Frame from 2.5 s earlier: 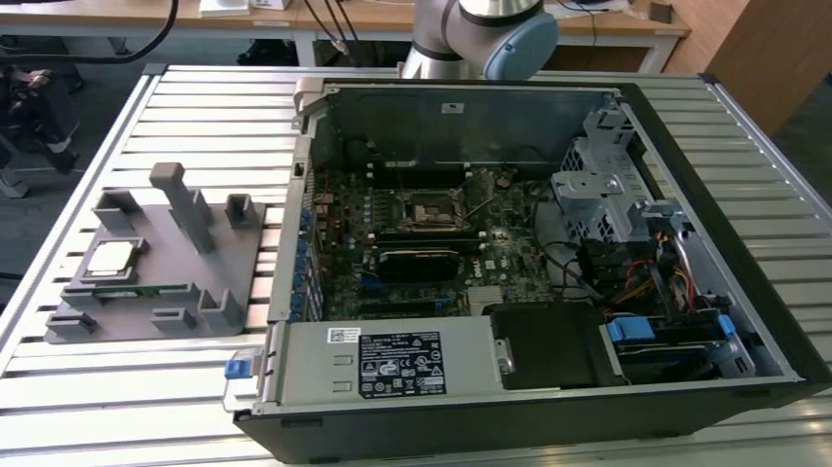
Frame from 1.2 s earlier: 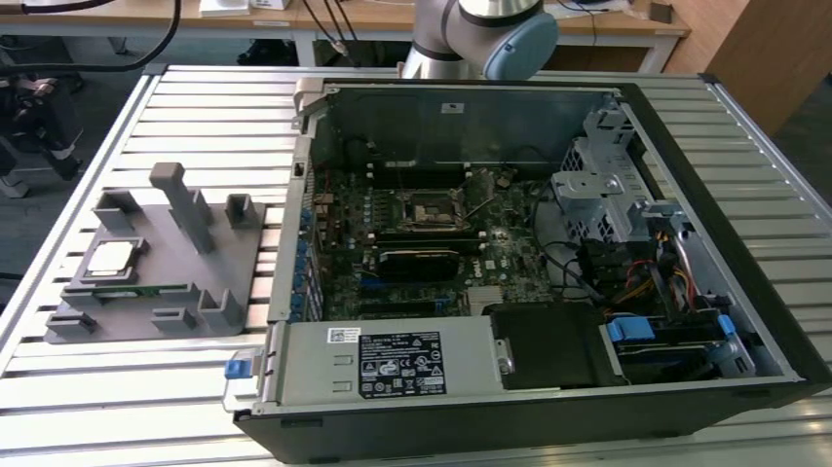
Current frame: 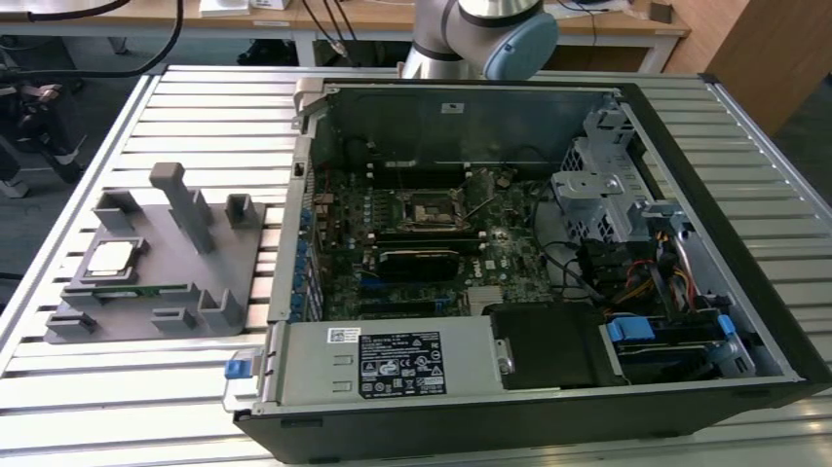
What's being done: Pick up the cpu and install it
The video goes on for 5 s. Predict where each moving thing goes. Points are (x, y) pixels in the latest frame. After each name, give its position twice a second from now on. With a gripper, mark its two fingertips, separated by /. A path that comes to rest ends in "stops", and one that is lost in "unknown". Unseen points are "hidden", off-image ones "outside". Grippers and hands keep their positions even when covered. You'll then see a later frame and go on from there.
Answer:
gripper: (77, 184)/(22, 182) (81, 188)/(25, 188) (86, 191)/(31, 191) (88, 194)/(33, 195) (89, 196)/(34, 196) (90, 197)/(36, 197) (91, 198)/(37, 198) (92, 199)/(38, 199) stops

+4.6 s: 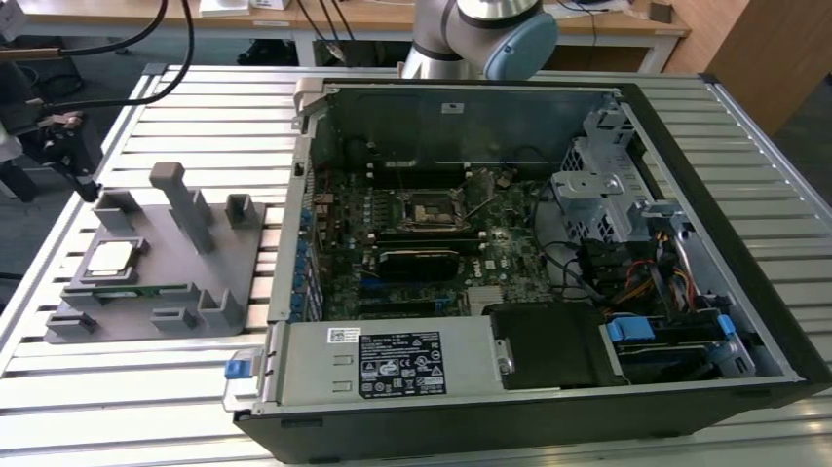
gripper: (94, 202)/(41, 203) (96, 204)/(42, 205) (97, 207)/(45, 207) (101, 211)/(48, 212) (105, 217)/(53, 217) (106, 221)/(55, 221) (106, 225)/(56, 226) (108, 229)/(58, 230) (110, 233)/(60, 234) (113, 237)/(63, 238) (116, 241)/(67, 242)

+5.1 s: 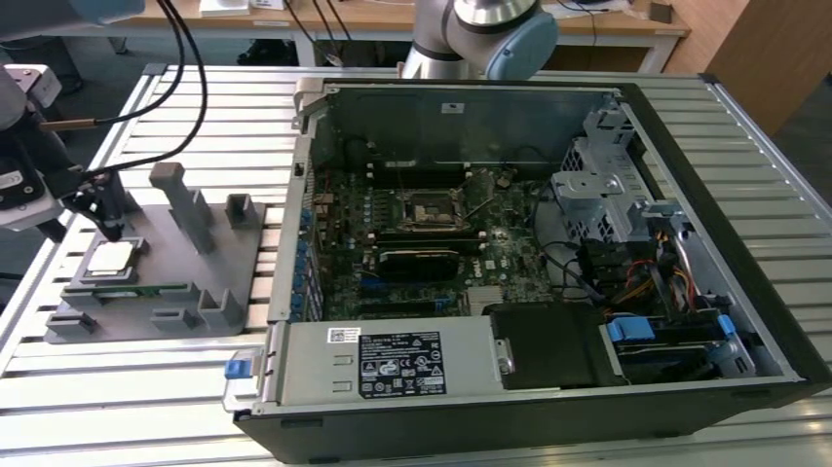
gripper: (116, 241)/(67, 243) (118, 243)/(69, 245) (120, 246)/(72, 247) (122, 249)/(74, 251) (124, 252)/(77, 254) (127, 256)/(80, 257) (129, 258)/(82, 259) (132, 259)/(80, 260) stops

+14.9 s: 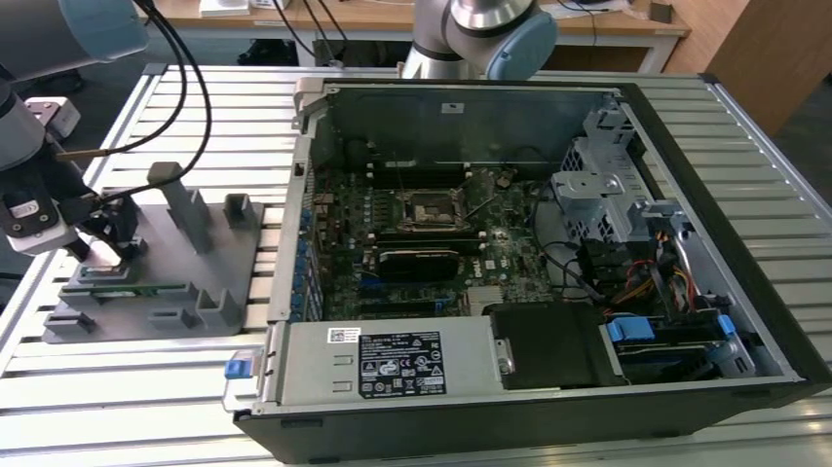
silver square CPU: (104, 252) (103, 250) (102, 249) (101, 248) (99, 246) (97, 243) (96, 241) (94, 239) (92, 237) stops
gripper: (128, 261)/(92, 262) (129, 260)/(92, 261) (128, 260)/(91, 261) (127, 258)/(90, 259) (125, 256)/(88, 257) (123, 253)/(85, 254) (121, 250)/(83, 252) (119, 248)/(81, 250) (118, 246)/(79, 248) stops

